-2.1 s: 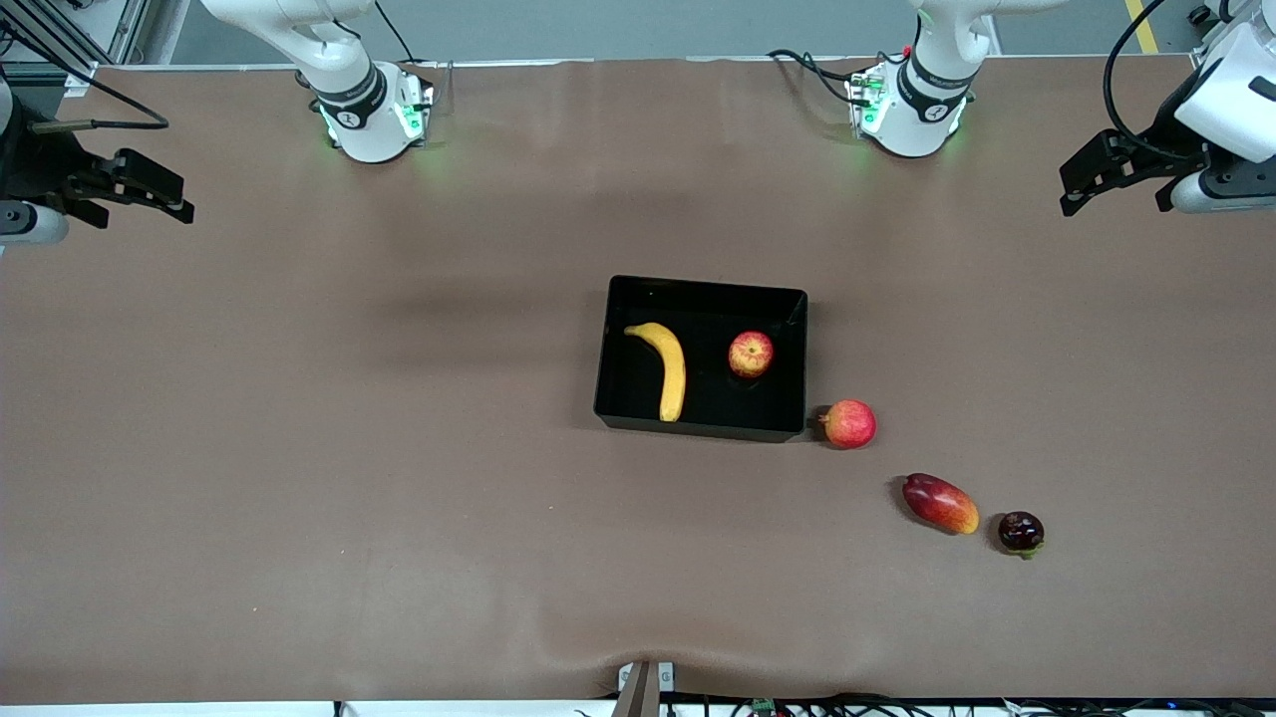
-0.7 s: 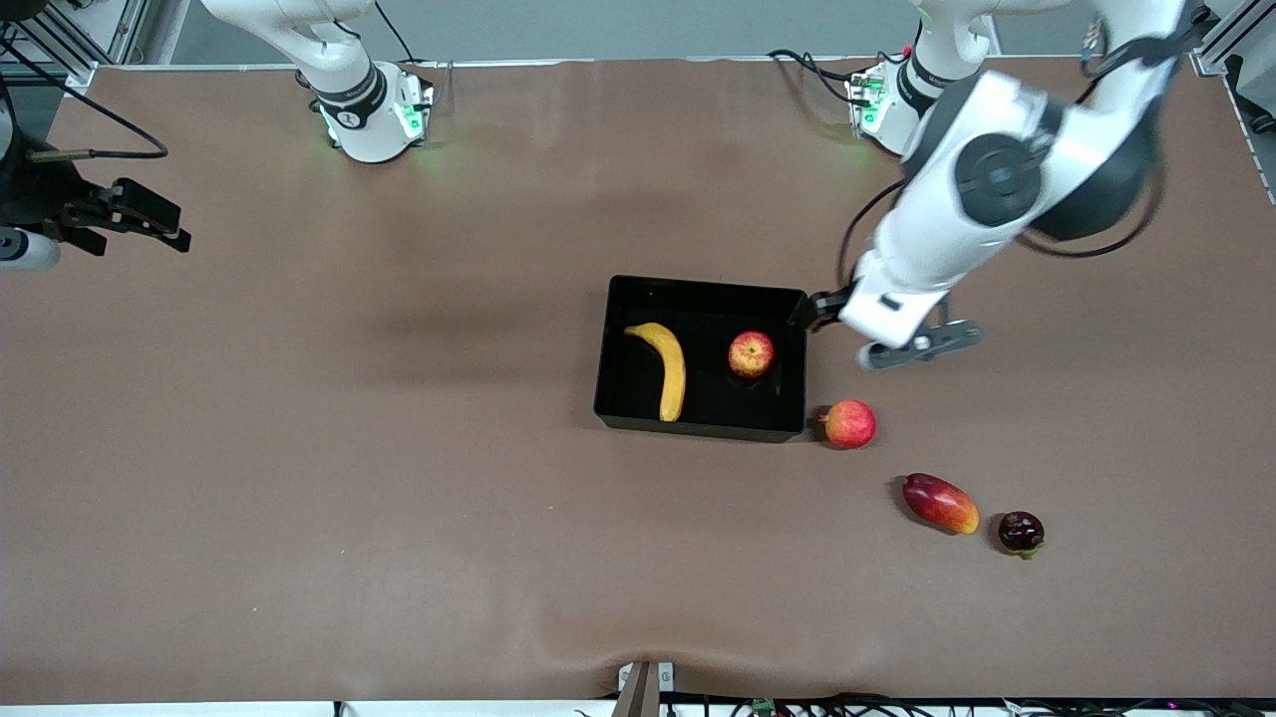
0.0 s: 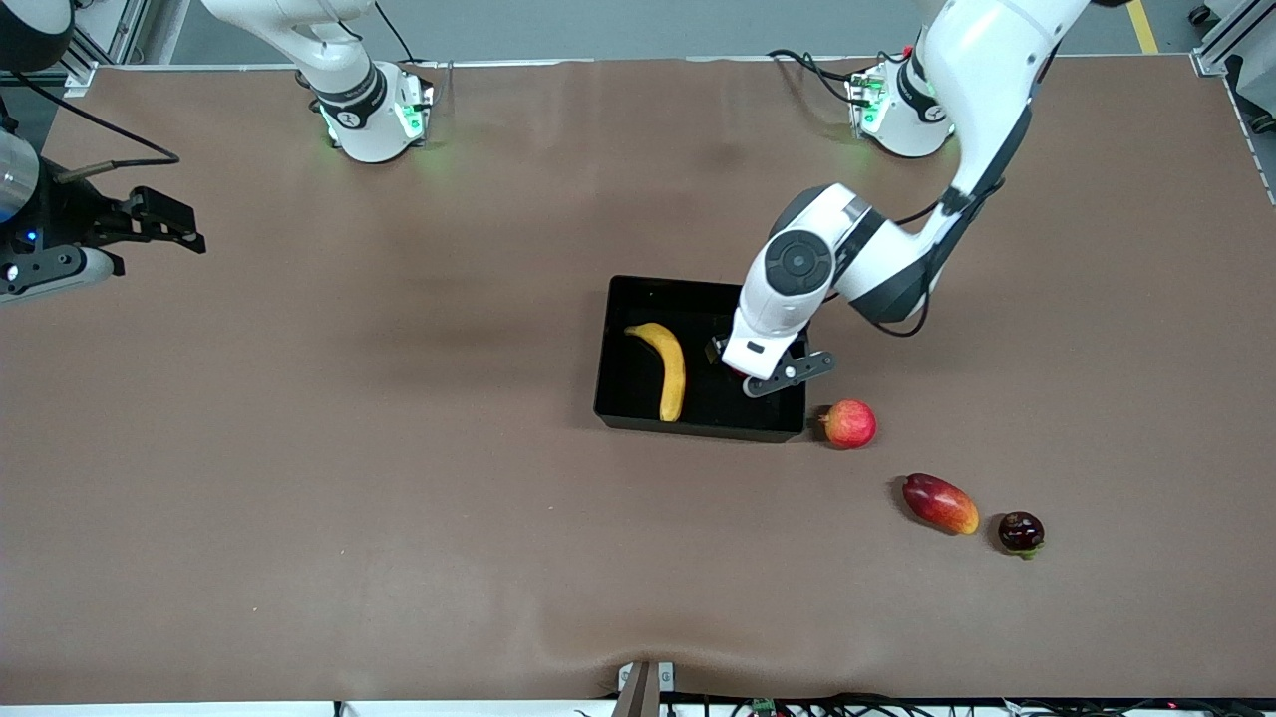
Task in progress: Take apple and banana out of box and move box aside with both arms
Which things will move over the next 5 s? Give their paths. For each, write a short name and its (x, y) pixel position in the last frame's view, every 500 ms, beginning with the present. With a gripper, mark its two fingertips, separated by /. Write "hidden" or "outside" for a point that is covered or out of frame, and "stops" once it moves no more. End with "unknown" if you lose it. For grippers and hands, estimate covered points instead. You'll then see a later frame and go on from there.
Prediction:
red-yellow apple: hidden hidden hidden (907, 386) (963, 398) (994, 408) (955, 407) (925, 405) stops
robot's left gripper: (724, 358)/(775, 339) (727, 363)/(774, 345) (727, 369)/(766, 355) (808, 380)/(856, 362) (962, 400)/(1010, 385) (990, 423)/(1032, 413) (928, 412)/(967, 402) (896, 408)/(936, 400) (905, 410)/(960, 401) (799, 365)/(859, 358) (679, 357)/(735, 361)
robot's right gripper: (127, 266)/(201, 245) (192, 231)/(252, 192) (313, 232)/(364, 179) (370, 289)/(418, 240) (370, 324)/(419, 280) (323, 351)/(377, 320) (345, 360)/(398, 344) (372, 360)/(419, 350) (393, 358)/(435, 352) stops

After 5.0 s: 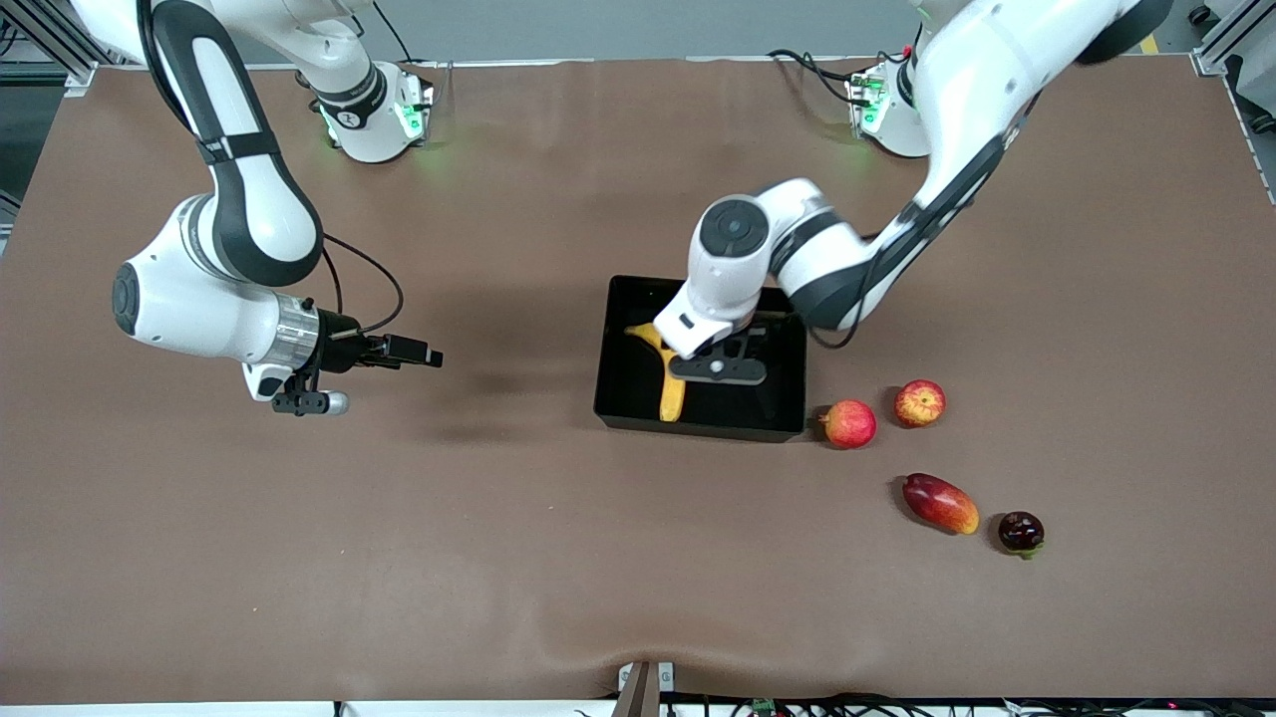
yellow banana: (664, 368) (664, 368) (665, 372) (691, 390) (812, 398) (933, 406) (1015, 414) (1010, 419) (1004, 426) stops
black box: (702, 358) (702, 358) (703, 361) (708, 374) (708, 374) (708, 374) (706, 371) (702, 362) (687, 356) (659, 365) (592, 364)
robot's left gripper: (682, 355)/(738, 359) (658, 366)/(707, 369) (667, 375)/(687, 375) (672, 387)/(694, 386) (762, 392)/(787, 391) (927, 411)/(954, 413) (1010, 418)/(1033, 425) (1003, 427)/(1024, 435) (995, 434)/(1016, 441) (1008, 442)/(1062, 457) (1066, 435)/(1135, 440)
robot's right gripper: (401, 362)/(439, 360) (409, 365)/(448, 364) (441, 364)/(480, 362) (485, 358)/(525, 357) (524, 360)/(566, 356) (567, 379)/(612, 368) (575, 400)/(621, 382) (605, 399)/(629, 389) (602, 407)/(607, 404) (567, 412)/(572, 409) (504, 416)/(510, 413)

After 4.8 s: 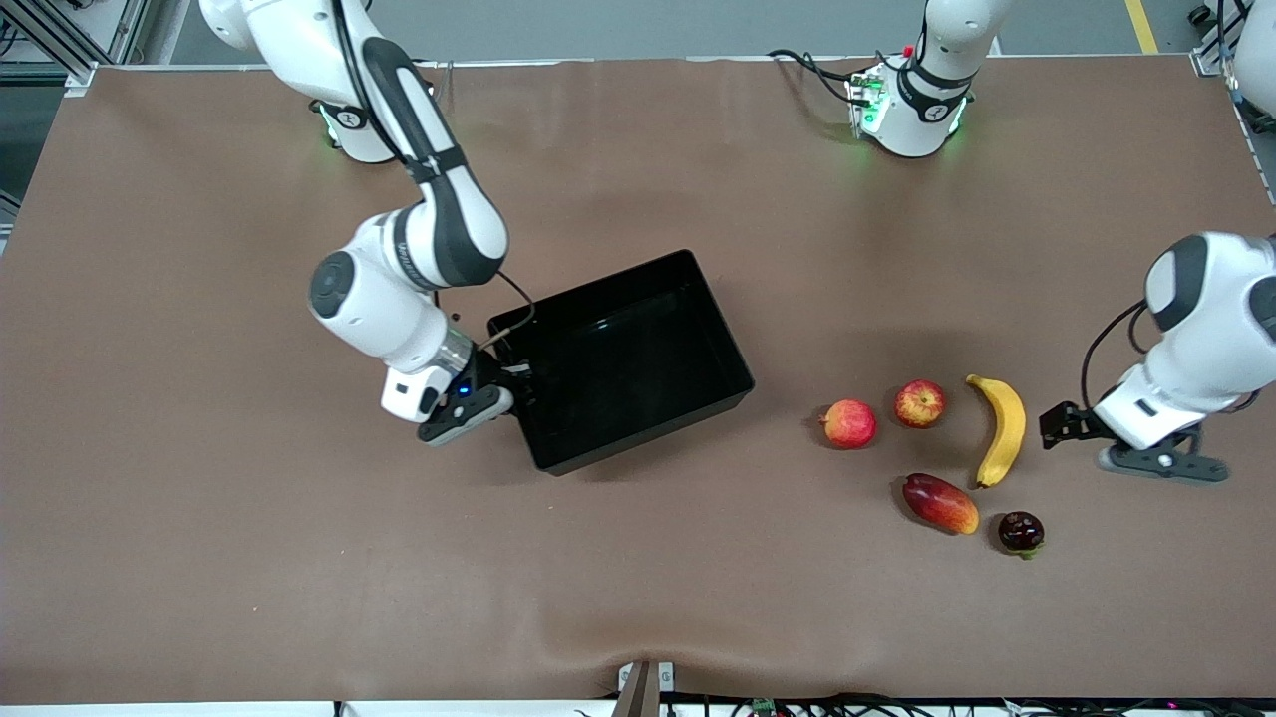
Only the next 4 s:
black box: (622, 361) (532, 371) (407, 393) (295, 400) (278, 400) (259, 417) (254, 425) stops
robot's left gripper: (1048, 445)/(1114, 454) (1110, 396)/(1188, 395) (1149, 352)/(1236, 349) (1140, 307)/(1229, 302) (1131, 261)/(1223, 253) (1119, 240)/(1209, 231) (1103, 236)/(1191, 228) stops
robot's right gripper: (526, 415)/(531, 412) (433, 419)/(439, 417) (301, 420)/(306, 419) (188, 411)/(193, 411) (194, 414)/(198, 414) (168, 425)/(172, 425) (166, 434)/(170, 434) (121, 456)/(155, 453) (78, 468)/(127, 456)

